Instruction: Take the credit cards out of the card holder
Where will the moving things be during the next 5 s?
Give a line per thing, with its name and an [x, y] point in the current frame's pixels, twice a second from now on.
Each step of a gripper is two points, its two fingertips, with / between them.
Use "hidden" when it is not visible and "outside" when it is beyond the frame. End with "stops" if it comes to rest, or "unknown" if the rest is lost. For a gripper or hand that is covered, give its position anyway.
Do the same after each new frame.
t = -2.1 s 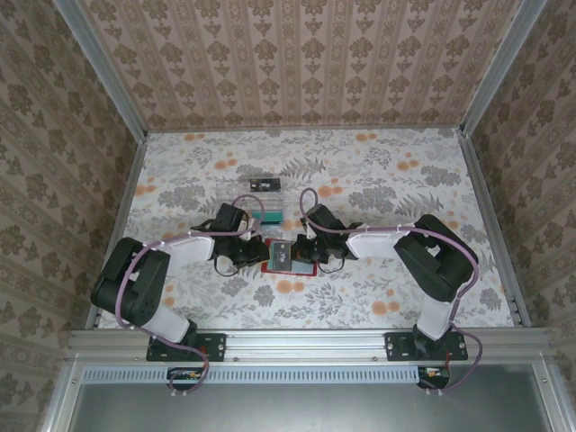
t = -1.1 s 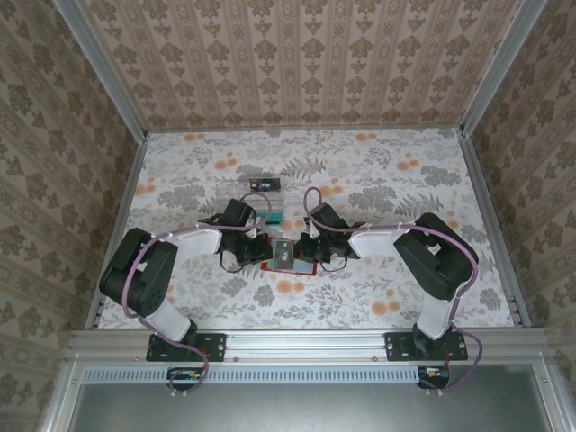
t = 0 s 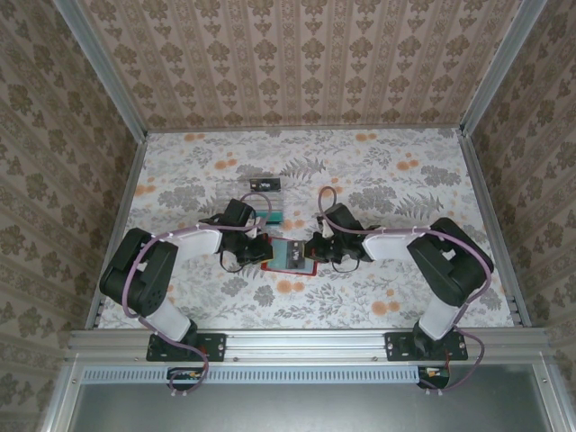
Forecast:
black VIP card: [295, 255] [299, 241] [302, 228] [293, 220] [293, 220] [294, 220] [274, 209] [267, 187] hidden hidden hidden
robot's left gripper: [271, 258]/[271, 258] [268, 256]/[270, 255] [275, 224]/[282, 218] [282, 218]/[286, 214] [284, 217]/[285, 215] [284, 216]/[284, 216] [266, 203]/[266, 204] [254, 190]/[254, 190] [261, 185]/[261, 185] [267, 185]/[267, 185] [269, 187]/[269, 187]
robot's right gripper: [304, 254]/[305, 254] [314, 245]/[314, 245] [309, 227]/[310, 227] [302, 219]/[302, 219] [302, 220]/[303, 220] [298, 217]/[309, 224] [310, 216]/[329, 222] [321, 221]/[342, 227] [325, 220]/[346, 226] stops

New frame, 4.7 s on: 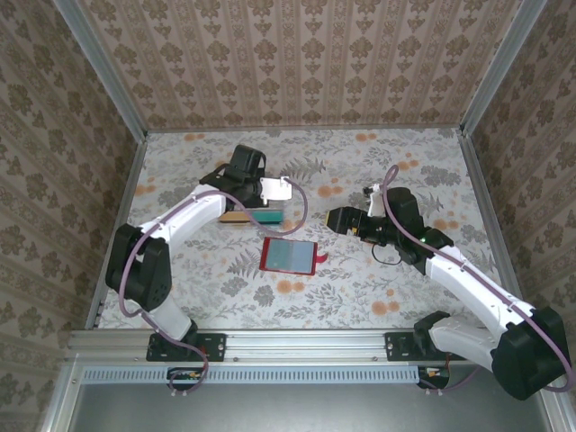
robot's left gripper: [267, 188]/[267, 188] [269, 188]/[269, 188] [267, 179]/[267, 187] [266, 169]/[267, 178] [263, 166]/[265, 174] [263, 163]/[265, 174] [242, 135]/[263, 164] [212, 183]/[242, 190] [248, 244]/[255, 242] [266, 256]/[273, 254] [273, 255]/[282, 252]
robot's right gripper: [327, 218]/[348, 225] [327, 221]/[349, 228] [327, 221]/[348, 228] [327, 220]/[348, 228] [327, 220]/[348, 228] [327, 220]/[348, 228] [321, 226]/[342, 233] [302, 245]/[315, 246] [309, 259]/[315, 259] stops

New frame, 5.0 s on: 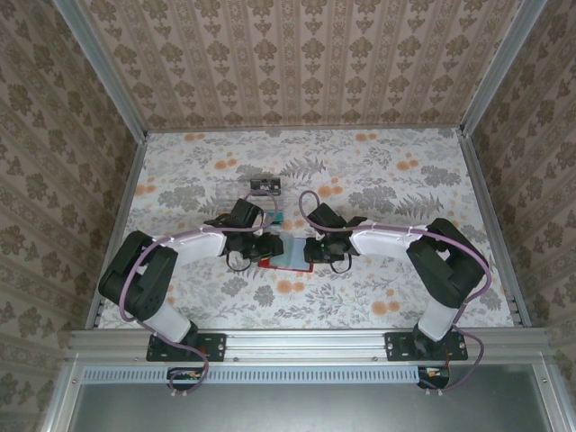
robot's left gripper: [273, 255]/[282, 252] [283, 252]/[291, 248] [293, 256]/[300, 253] [283, 247]/[290, 244] [297, 252]/[304, 250] [274, 240]/[274, 240] [267, 251]/[267, 251] stops
robot's right gripper: [309, 257]/[315, 257] [308, 257]/[314, 257] [309, 257]/[317, 257] [311, 249]/[321, 250] [311, 246]/[322, 247] [304, 247]/[312, 248] [290, 251]/[296, 253] [286, 254]/[291, 255] [285, 253]/[287, 254] [290, 253]/[291, 253] [289, 251]/[295, 253]

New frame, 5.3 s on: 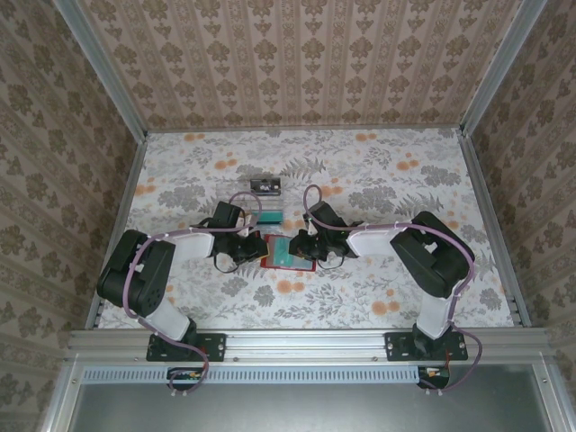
teal credit card: [284, 251] [290, 243] [297, 235] [302, 227] [300, 221] [298, 215] [295, 210] [277, 205] [251, 192] hidden hidden
robot's left gripper: [267, 254]/[267, 254] [267, 254]/[267, 254] [260, 252]/[271, 246] [271, 223]/[278, 216] [282, 215]/[285, 209] [288, 217]/[290, 214] [289, 212]/[289, 212] [276, 207]/[276, 207] [244, 199]/[244, 199] [229, 195]/[229, 195] [230, 197]/[230, 197]
robot's right gripper: [290, 251]/[293, 253] [301, 252]/[301, 252] [311, 244]/[311, 244] [308, 226]/[309, 226] [304, 219]/[305, 219] [303, 213]/[303, 213] [303, 211]/[306, 213] [302, 208]/[319, 216] [314, 207]/[334, 212] [322, 210]/[344, 211] [322, 208]/[345, 207]

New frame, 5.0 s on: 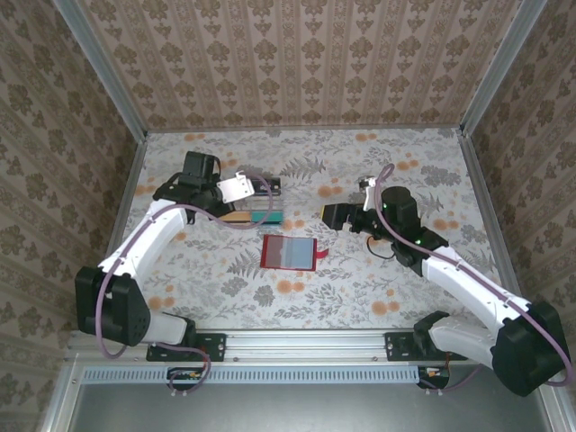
robot's left gripper: [230, 197]/[230, 197] [227, 192]/[227, 192] [228, 188]/[228, 188] [231, 186]/[231, 186] stops

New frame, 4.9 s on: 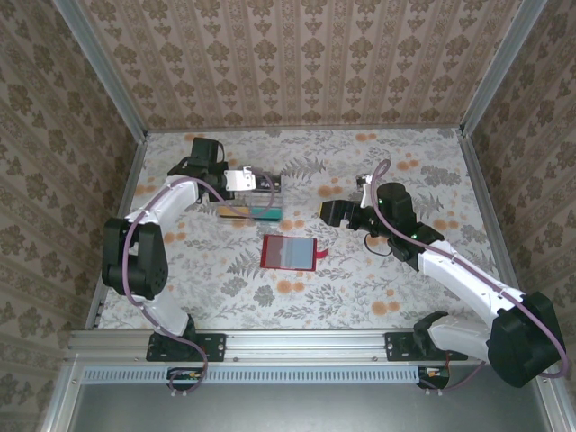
robot's left gripper: [233, 184]/[233, 184] [232, 183]/[232, 183] [258, 196]/[258, 196] [266, 214]/[266, 214] [264, 217]/[264, 217] [266, 212]/[266, 212] [264, 211]/[264, 211] [266, 206]/[266, 210] [266, 202]/[267, 208] [241, 168]/[262, 195] [180, 186]/[215, 184]
robot's right gripper: [321, 206]/[344, 207] [321, 206]/[343, 207] [323, 211]/[346, 212] [326, 212]/[348, 213] [326, 214]/[349, 215] [326, 214]/[349, 214] [326, 214]/[349, 214] [326, 214]/[349, 215] [326, 214]/[349, 215] [328, 214]/[351, 216] [331, 216]/[358, 219]

